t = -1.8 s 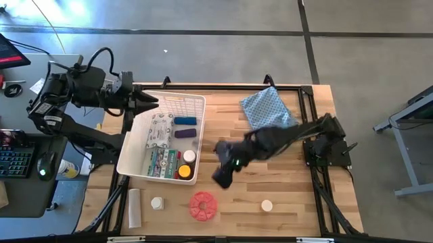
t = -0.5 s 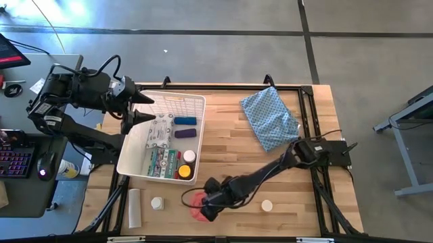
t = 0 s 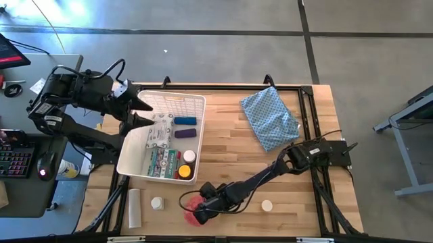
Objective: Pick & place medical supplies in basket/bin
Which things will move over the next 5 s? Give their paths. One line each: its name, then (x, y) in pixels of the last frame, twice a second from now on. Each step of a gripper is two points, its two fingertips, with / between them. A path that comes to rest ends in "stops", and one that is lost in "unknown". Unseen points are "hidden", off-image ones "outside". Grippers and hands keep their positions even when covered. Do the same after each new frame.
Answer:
pink round pill organizer: (198, 210) (208, 205) (217, 201) (225, 197) (224, 193) (220, 196) stops
robot's left gripper: (153, 109)/(155, 123) (151, 117)/(152, 129) (151, 117)/(152, 129) (152, 111)/(153, 125) (153, 108)/(154, 122) (158, 102)/(159, 117) (189, 114)/(188, 129) (198, 125)/(198, 137) (182, 116)/(183, 124) (177, 119)/(179, 126) (176, 122)/(178, 128)
robot's right gripper: (199, 209)/(211, 198) (213, 200)/(224, 189) (224, 194)/(234, 185) (229, 193)/(236, 187) (225, 177)/(233, 171) (228, 158)/(232, 154) (240, 140)/(244, 137) (238, 157)/(241, 152) (220, 184)/(224, 170) (217, 195)/(220, 179) (215, 197)/(218, 181)

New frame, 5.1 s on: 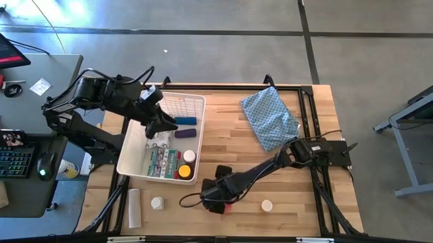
pink round pill organizer: (221, 198) (229, 198) (229, 199) (231, 200) (230, 196) (225, 168) (208, 133) (200, 119) stops
robot's left gripper: (176, 122)/(178, 128) (176, 122)/(178, 128) (176, 122)/(178, 128) (175, 123)/(177, 128) (175, 123)/(177, 128) (175, 123)/(177, 129) (171, 118)/(173, 124) (175, 112)/(178, 116) (190, 111)/(197, 117) (191, 117)/(200, 124) (193, 119)/(197, 122)
robot's right gripper: (215, 197)/(218, 180) (220, 197)/(223, 181) (231, 196)/(232, 180) (231, 196)/(233, 182) (231, 193)/(232, 184) (227, 162)/(230, 153) (205, 130)/(209, 121) (202, 109)/(208, 101) stops

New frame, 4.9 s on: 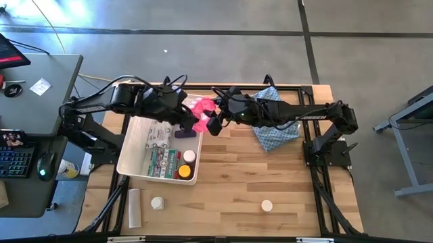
pink round pill organizer: (203, 115) (186, 119) (181, 129) (174, 138) (167, 148) (159, 161) (158, 165) stops
robot's left gripper: (194, 118)/(198, 121) (176, 120)/(180, 123) (167, 129)/(168, 134) (172, 134)/(172, 139) (159, 144)/(159, 147) (152, 156)/(151, 159) (153, 157)/(153, 164) (146, 154)/(148, 166) (154, 142)/(155, 156) (159, 130)/(165, 141) (146, 159)/(149, 167)
robot's right gripper: (203, 111)/(208, 103) (206, 116)/(214, 104) (210, 119)/(217, 107) (212, 125)/(219, 115) (214, 124)/(222, 114) (215, 123)/(222, 113) (215, 121)/(223, 111) (215, 121)/(223, 111) (215, 121)/(223, 111) (210, 122)/(217, 113) (211, 123)/(218, 112)

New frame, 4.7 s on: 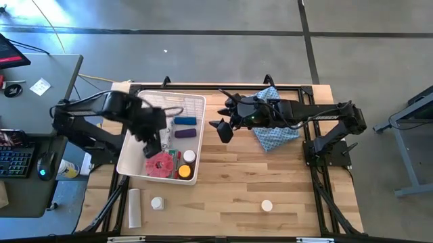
white square pill bottle: (158, 203) (158, 203) (158, 203) (158, 203) (158, 203) (158, 203) hidden hidden hidden (170, 206) (208, 226)
robot's left gripper: (155, 141)/(160, 151) (140, 170)/(144, 177) (138, 188)/(145, 194) (136, 201)/(148, 204) (146, 204)/(158, 206) (150, 201)/(162, 203) (151, 201)/(163, 202) (151, 203)/(163, 205) (152, 206)/(161, 208) (160, 209)/(167, 213) (180, 197)/(180, 197)
robot's right gripper: (210, 123)/(217, 113) (211, 123)/(217, 112) (212, 125)/(218, 114) (214, 128)/(220, 116) (215, 130)/(220, 119) (216, 135)/(221, 124) (220, 145)/(223, 133) (220, 145)/(223, 132) (220, 145)/(223, 132) (220, 147)/(223, 134) (222, 149)/(225, 136)

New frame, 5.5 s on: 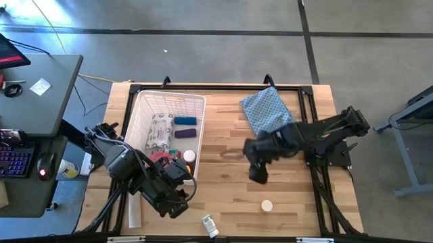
pink round pill organizer: (159, 165) (159, 165) (159, 165) (161, 165) (164, 165) (166, 166) (167, 166) (172, 166) (178, 167) stops
white plastic basket: (164, 137) (164, 137) (164, 137) (166, 137) (167, 137) (169, 137) (170, 137) (174, 138) (179, 138) stops
robot's left gripper: (183, 183)/(188, 195) (188, 185)/(193, 200) (195, 187)/(201, 202) (199, 185)/(203, 201) (207, 203)/(199, 218) (204, 211)/(193, 223) (209, 220)/(198, 230) (214, 222)/(203, 230) (211, 221)/(200, 228) (209, 220)/(203, 224) (202, 211)/(197, 216)
robot's right gripper: (249, 170)/(253, 156) (264, 202)/(267, 188) (266, 211)/(266, 197) (273, 215)/(272, 200) (280, 222)/(281, 207) (285, 229)/(288, 215) (284, 227)/(286, 213) (280, 226)/(284, 212) (278, 231)/(283, 218) (276, 234)/(281, 222) (263, 238)/(266, 227)

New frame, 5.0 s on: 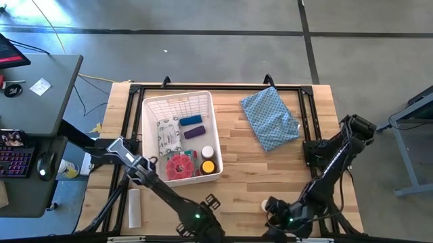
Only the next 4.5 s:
white square pill bottle: hidden (211, 190) (214, 170) (221, 141) (231, 134) (233, 134) (231, 129) (230, 130) (230, 133) (227, 135)
robot's left gripper: (202, 211)/(197, 216) (212, 207)/(211, 217) (208, 158)/(212, 168) (229, 143)/(233, 152) (237, 134)/(241, 143) (236, 136)/(239, 146) (231, 133)/(236, 147) (204, 120)/(208, 138) (211, 117)/(216, 136) (222, 118)/(227, 140)
robot's right gripper: (263, 238)/(266, 227) (249, 215)/(244, 201) (246, 169)/(242, 150) (229, 153)/(224, 131) (232, 151)/(223, 132) (227, 143)/(223, 133) (225, 131)/(222, 122) (222, 126)/(221, 118) (225, 138)/(224, 130) (222, 142)/(221, 134)

